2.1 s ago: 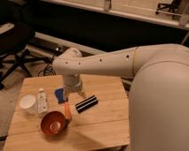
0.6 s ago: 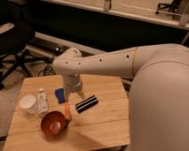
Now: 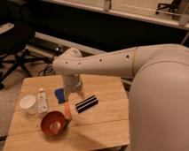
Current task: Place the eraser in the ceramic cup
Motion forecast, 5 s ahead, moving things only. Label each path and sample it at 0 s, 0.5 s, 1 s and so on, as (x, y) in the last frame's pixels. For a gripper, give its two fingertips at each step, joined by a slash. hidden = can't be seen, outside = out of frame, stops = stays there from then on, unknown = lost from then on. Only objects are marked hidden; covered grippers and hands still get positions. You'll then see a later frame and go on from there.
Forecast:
robot's right gripper: (66, 99)/(85, 97) (66, 98)/(84, 96) (67, 92)/(83, 86) (79, 83)/(89, 74) (83, 80)/(91, 70) (75, 74)/(77, 60) (73, 72)/(73, 57) (79, 71)/(77, 56) (90, 75)/(85, 61) (92, 88)/(86, 74) (95, 95)/(90, 81)

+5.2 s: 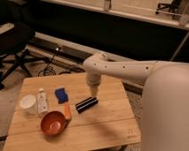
black eraser with white stripes: (87, 104) (87, 104) (87, 104) (87, 104) (87, 104) (87, 104) (87, 104) (86, 103) (86, 101) (83, 94) (64, 68)
robot's right gripper: (92, 97)/(86, 84) (85, 101)/(79, 88) (86, 105)/(79, 92) (82, 105)/(76, 92) (84, 108)/(78, 95) (85, 110)/(79, 97) (84, 109)/(78, 96) (85, 110)/(78, 98) (85, 111)/(79, 100) (78, 94)/(78, 93) (61, 66)/(61, 65)

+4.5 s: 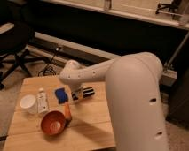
black eraser with white stripes: (83, 94) (64, 68) (40, 73) (34, 77) (28, 80) (24, 84) (23, 88) (21, 91) (19, 92) (20, 93) (21, 95)
robot's right gripper: (78, 94)/(78, 93) (61, 66)/(61, 65) (37, 71)/(37, 69) (30, 74)/(29, 73) (25, 77)/(24, 76) (21, 81)/(21, 80) (19, 86)/(19, 86) (17, 90)/(16, 89) (16, 90)/(15, 90) (17, 91)/(16, 90) (19, 95)/(15, 91)

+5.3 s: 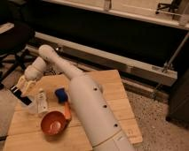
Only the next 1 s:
black eraser with white stripes: (21, 95) (21, 95) (27, 101)
robot's right gripper: (22, 98)/(13, 89) (25, 99)/(12, 86) (26, 96)/(14, 84)

